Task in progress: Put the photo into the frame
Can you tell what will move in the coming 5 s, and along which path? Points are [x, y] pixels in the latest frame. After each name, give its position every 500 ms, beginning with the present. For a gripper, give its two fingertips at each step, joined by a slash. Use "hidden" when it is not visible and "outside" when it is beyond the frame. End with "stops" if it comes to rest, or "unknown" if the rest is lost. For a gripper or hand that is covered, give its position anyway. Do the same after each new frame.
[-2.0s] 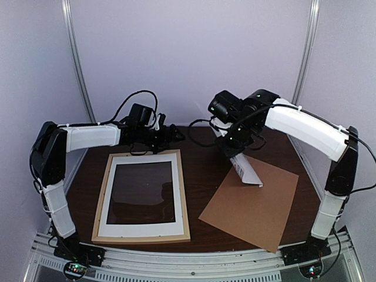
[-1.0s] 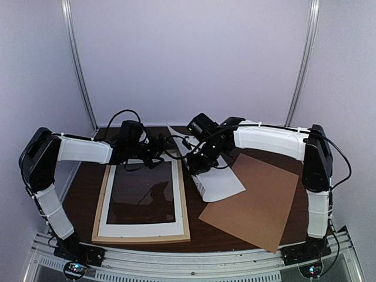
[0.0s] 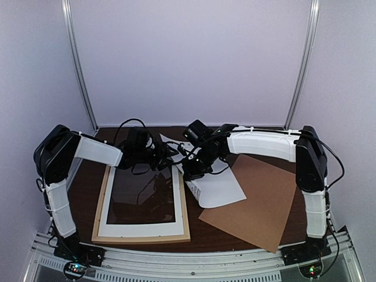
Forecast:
white-backed photo sheet: [203, 173] [204, 173] [204, 171] [190, 166] [156, 161] [130, 167] [120, 163] [126, 161] [136, 155] [150, 146] [171, 150]
wooden picture frame: [143, 195] [143, 195] [143, 195] [143, 195] [143, 195] [143, 195] [143, 195] [148, 194] [160, 191] [164, 189] [164, 189]
brown backing board: [253, 200] [253, 200] [253, 200] [253, 200] [253, 200] [253, 200] [253, 200] [255, 199] [260, 198] stops
robot's left gripper: [172, 162]/[178, 152] [175, 160]/[177, 155] [177, 157]/[177, 157] [170, 151]/[171, 151] [137, 136]/[137, 135] [112, 141]/[112, 141] [107, 137]/[107, 137] [112, 136]/[112, 136] [128, 127]/[128, 127] [141, 113]/[141, 113] [162, 114]/[162, 114]
robot's right gripper: [185, 180]/[185, 180] [182, 181]/[185, 181] [180, 182]/[188, 181] [195, 162]/[211, 159] [211, 168]/[226, 166] [181, 180]/[195, 177] [178, 184]/[189, 182] [181, 182]/[186, 181] [197, 178]/[201, 179] [204, 173]/[211, 175] [228, 145]/[237, 149]

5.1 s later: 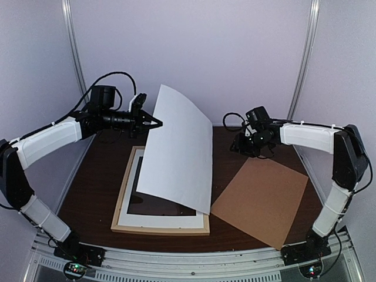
white-backed photo sheet: [178, 152] [171, 180] [167, 184] [165, 185] stops
robot's left gripper: [161, 125]/[161, 125] [148, 156]/[148, 156] [142, 165]/[142, 165] [140, 169]/[140, 169] [140, 166]/[140, 166] [139, 167]/[139, 167] [139, 166]/[139, 166] [139, 167]/[139, 167] [139, 168]/[140, 167] [134, 169]/[142, 167] [127, 169]/[138, 167]
robot's right gripper: [230, 149]/[240, 152] [230, 158]/[239, 161] [229, 161]/[238, 164] [229, 165]/[241, 167] [229, 168]/[246, 170] [229, 170]/[246, 172] stops

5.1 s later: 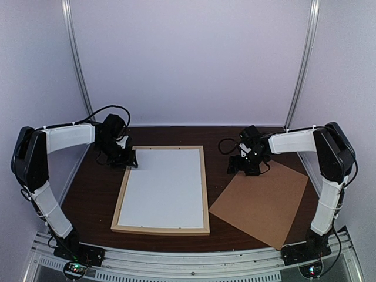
brown backing board: [262, 197] [262, 197] [262, 197] [262, 197] [262, 197] [262, 197] [260, 194] [260, 194] [259, 193] [258, 192] [256, 190]
robot's left gripper: [126, 168]/[137, 167] [129, 157]/[143, 160] [166, 153]/[184, 157] [211, 172]/[227, 181] [219, 186]/[234, 195] [218, 188]/[232, 195] [220, 189]/[231, 195] [221, 190]/[232, 195] [217, 191]/[229, 194] [218, 196]/[230, 197] [222, 197]/[234, 196]
robot's right gripper: [228, 172]/[246, 174] [236, 167]/[255, 168] [277, 176]/[298, 179] [295, 189]/[313, 199] [291, 192]/[308, 203] [289, 188]/[305, 200] [286, 181]/[298, 196] [282, 176]/[292, 190] [289, 179]/[304, 192] [284, 179]/[298, 192] [280, 172]/[290, 184]

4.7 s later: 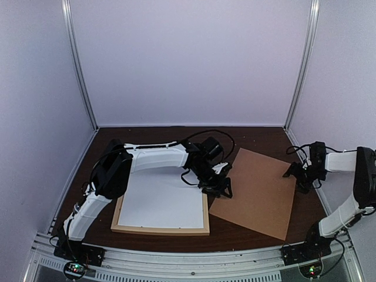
white-backed photo sheet: [164, 187] [164, 187] [163, 187] [163, 188] [163, 188] [163, 188] [163, 188] [160, 188] [154, 188] stops
wooden picture frame: [164, 189] [164, 189] [163, 189] [163, 189] [163, 189] [163, 189] [163, 189] [160, 189] [154, 189] stops
brown backing board: [257, 191] [256, 189] [254, 188] [254, 187] [253, 186] [254, 186] [255, 187] [256, 187] [255, 187] [249, 186] [247, 185]
robot's left gripper: [220, 197]/[231, 197] [217, 193]/[230, 192] [214, 182]/[230, 182] [217, 182]/[231, 183] [218, 183]/[231, 182] [221, 184]/[233, 184] [220, 186]/[233, 186] [212, 187]/[226, 189] [204, 186]/[220, 188] [210, 185]/[225, 186] [211, 185]/[225, 186]
robot's right gripper: [283, 176]/[295, 188] [280, 172]/[291, 184] [278, 173]/[291, 185] [277, 173]/[289, 185] [277, 170]/[287, 181] [271, 170]/[277, 180] [277, 174]/[289, 185] [279, 182]/[293, 192] [279, 180]/[292, 189] [271, 178]/[284, 186] [270, 177]/[283, 185]

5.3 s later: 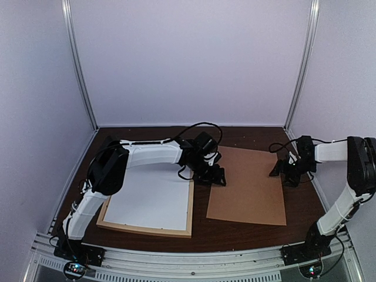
brown backing board: [247, 185] [245, 184] [241, 186] [240, 181] [239, 172] [240, 177] [241, 181] [240, 181] [239, 181] [239, 180] [241, 179]
robot's left gripper: [212, 186]/[226, 186] [210, 186]/[224, 185] [206, 185]/[220, 184] [204, 185]/[218, 184] [203, 185]/[217, 184] [208, 191]/[222, 190] [202, 188]/[219, 188] [202, 185]/[219, 187] [203, 186]/[220, 188] [199, 186]/[216, 187] [206, 190]/[222, 190]
robot's right gripper: [269, 175]/[281, 184] [268, 172]/[278, 181] [268, 175]/[276, 185] [269, 167]/[276, 177] [268, 143]/[273, 153] [247, 147]/[252, 157] [262, 165]/[277, 172] [261, 171]/[276, 176] [259, 169]/[269, 176] [260, 149]/[267, 159] [250, 146]/[254, 156]

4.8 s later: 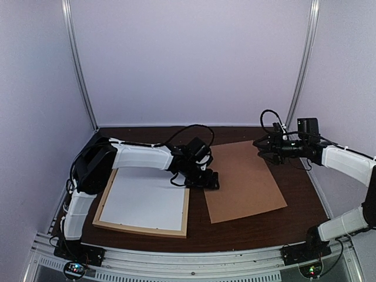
robot's right gripper: [254, 143]/[259, 153] [261, 152]/[274, 161] [264, 174]/[279, 180] [261, 175]/[275, 181] [261, 181]/[272, 189] [264, 178]/[278, 185] [261, 175]/[274, 181] [257, 172]/[269, 180] [259, 173]/[269, 180] [259, 175]/[269, 181] [257, 176]/[268, 182]

